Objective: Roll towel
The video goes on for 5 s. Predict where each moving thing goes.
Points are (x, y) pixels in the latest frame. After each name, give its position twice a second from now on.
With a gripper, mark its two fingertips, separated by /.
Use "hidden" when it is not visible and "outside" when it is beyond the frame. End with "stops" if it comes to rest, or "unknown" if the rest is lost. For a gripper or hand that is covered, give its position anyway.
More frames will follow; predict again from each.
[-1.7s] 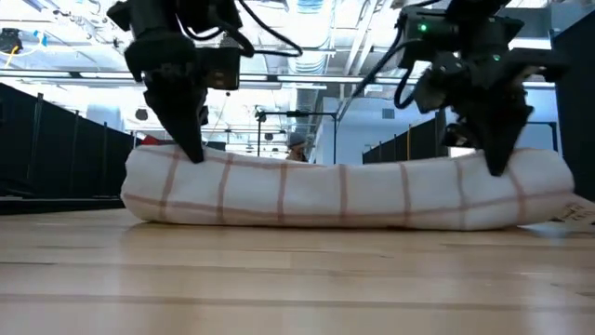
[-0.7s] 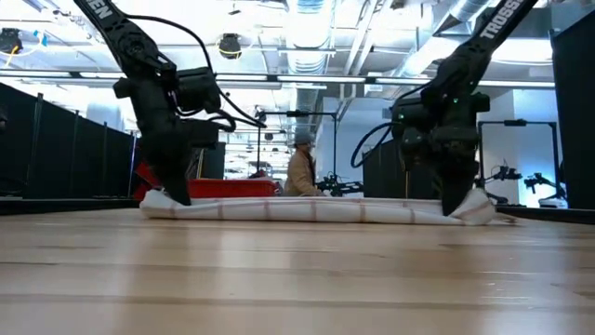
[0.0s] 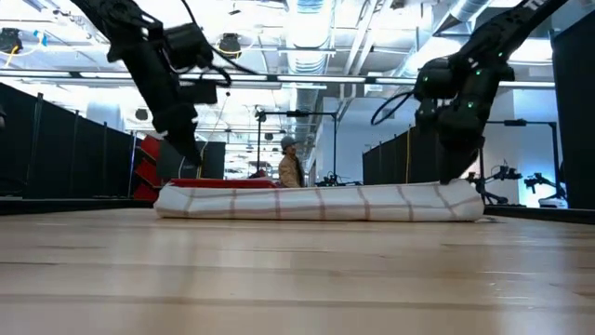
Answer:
white towel with red checks: (319, 203) (319, 203) (320, 204) (320, 204) (321, 205) (320, 206) (316, 207) (319, 207) (333, 208) (338, 206) (343, 203)
left gripper: (198, 167)/(201, 164) (188, 181)/(195, 175) (192, 196)/(200, 188) (206, 209)/(212, 198) (202, 213)/(210, 202) (206, 214)/(214, 203) (210, 221)/(216, 207) (220, 220)/(222, 212) (190, 209)/(193, 204) (204, 203)/(208, 198) (219, 196)/(223, 193)
right gripper: (443, 184)/(442, 181) (445, 186)/(436, 185) (446, 192)/(432, 191) (443, 202)/(429, 200) (443, 210)/(430, 205) (440, 220)/(428, 209) (433, 224)/(423, 211) (430, 223)/(428, 215) (472, 221)/(469, 213) (463, 212)/(461, 205) (455, 203)/(453, 198)

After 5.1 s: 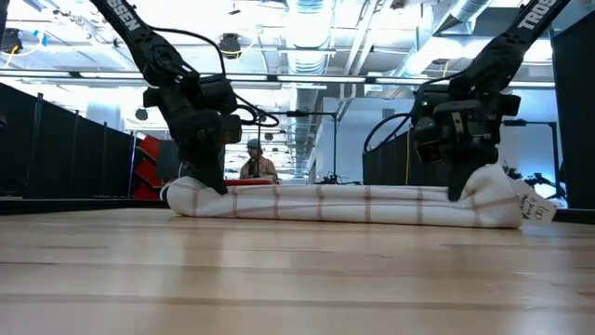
white towel with red checks: (344, 203) (351, 203) (357, 204) (363, 204) (361, 204) (360, 204) (362, 201) (356, 202) (355, 204) (354, 194) (354, 195)
left gripper: (222, 195)/(226, 192) (217, 182)/(222, 179) (211, 169)/(218, 166) (204, 168)/(211, 164) (203, 191)/(209, 183) (205, 207)/(210, 196) (212, 178)/(216, 172) (212, 186)/(215, 182) (210, 190)/(214, 187) (207, 185)/(210, 181) (215, 185)/(218, 181)
right gripper: (453, 201)/(452, 196) (456, 195)/(454, 191) (459, 188)/(456, 185) (463, 186)/(459, 183) (466, 188)/(462, 185) (468, 187)/(464, 184) (470, 186)/(466, 184) (470, 185)/(465, 183) (475, 193)/(472, 189) (468, 179)/(466, 175) (462, 188)/(460, 184)

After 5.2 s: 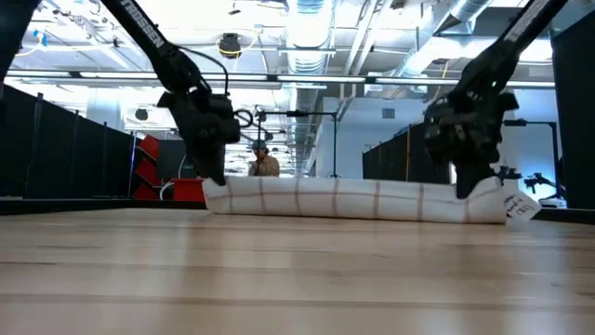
white towel with red checks: (354, 198) (348, 206) (363, 204) (363, 204) (364, 204) (364, 204) (365, 204) (365, 204) (365, 204) (365, 205) (370, 205)
left gripper: (221, 186)/(224, 183) (218, 196)/(221, 194) (229, 179)/(233, 176) (250, 175)/(252, 172) (250, 181)/(253, 179) (249, 185)/(252, 182) (248, 188)/(251, 185) (250, 195)/(253, 191) (252, 198)/(255, 194) (256, 197)/(258, 193) (266, 197)/(269, 194)
right gripper: (461, 199)/(459, 195) (452, 213)/(451, 208) (447, 194)/(444, 190) (434, 194)/(432, 191) (427, 204)/(425, 200) (426, 204)/(424, 200) (426, 204)/(424, 200) (425, 205)/(422, 201) (425, 210)/(423, 206) (427, 213)/(424, 209) (429, 213)/(426, 209)

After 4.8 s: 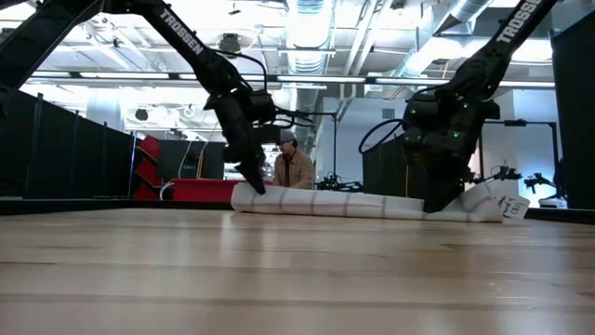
white towel with red checks: (366, 205) (375, 206) (377, 206) (380, 207) (380, 207) (380, 206) (381, 206) (382, 206) (382, 206) (381, 206) (375, 206)
left gripper: (261, 195)/(264, 192) (274, 202)/(277, 198) (275, 203)/(278, 199) (276, 204)/(279, 201) (272, 202)/(274, 199) (269, 189)/(272, 186) (273, 186)/(276, 184) (280, 189)/(284, 186) (272, 192)/(276, 190) (265, 194)/(267, 191) (250, 194)/(253, 191)
right gripper: (428, 213)/(425, 209) (430, 213)/(428, 209) (431, 213)/(429, 209) (432, 213)/(429, 209) (435, 213)/(432, 209) (437, 213)/(433, 209) (437, 213)/(434, 209) (439, 213)/(435, 209) stops

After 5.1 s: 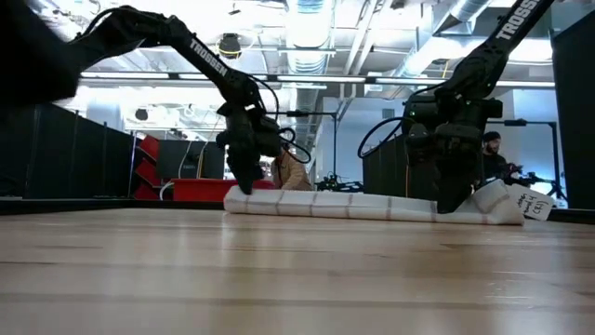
white towel with red checks: (374, 206) (375, 207) (371, 207) (370, 207) (370, 207) (364, 207) (348, 207) (341, 207) (332, 208) stops
left gripper: (247, 195)/(250, 192) (251, 203)/(255, 200) (266, 186)/(269, 183) (272, 186)/(275, 183) (270, 197)/(274, 195) (261, 203)/(264, 201) (239, 203)/(242, 201) (222, 206)/(227, 204) (189, 205)/(192, 203) (190, 183)/(193, 181) (182, 183)/(186, 181)
right gripper: (443, 214)/(439, 210) (440, 213)/(436, 210) (433, 213)/(429, 210) (432, 212)/(428, 209) (433, 211)/(430, 207) (443, 213)/(440, 210) (446, 214)/(443, 211) (443, 214)/(440, 211) (448, 214)/(444, 211) (449, 214)/(445, 211) (438, 196)/(432, 189)

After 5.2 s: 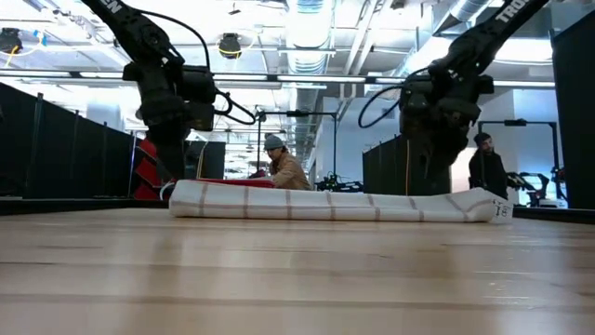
left gripper: (179, 183)/(183, 181) (186, 183)/(190, 181) (202, 179)/(207, 175) (199, 204)/(207, 199) (198, 210)/(206, 205) (199, 210)/(206, 205) (198, 211)/(206, 205) (202, 204)/(208, 199) (209, 193)/(213, 191) stops
right gripper: (433, 189)/(427, 180) (443, 195)/(438, 193) (444, 195)/(439, 193) (447, 194)/(443, 191) (449, 193)/(446, 190) (450, 193)/(447, 188) (443, 199)/(440, 195) (437, 205)/(433, 201) (426, 196)/(422, 192) (418, 198)/(414, 195) (418, 207)/(415, 203)

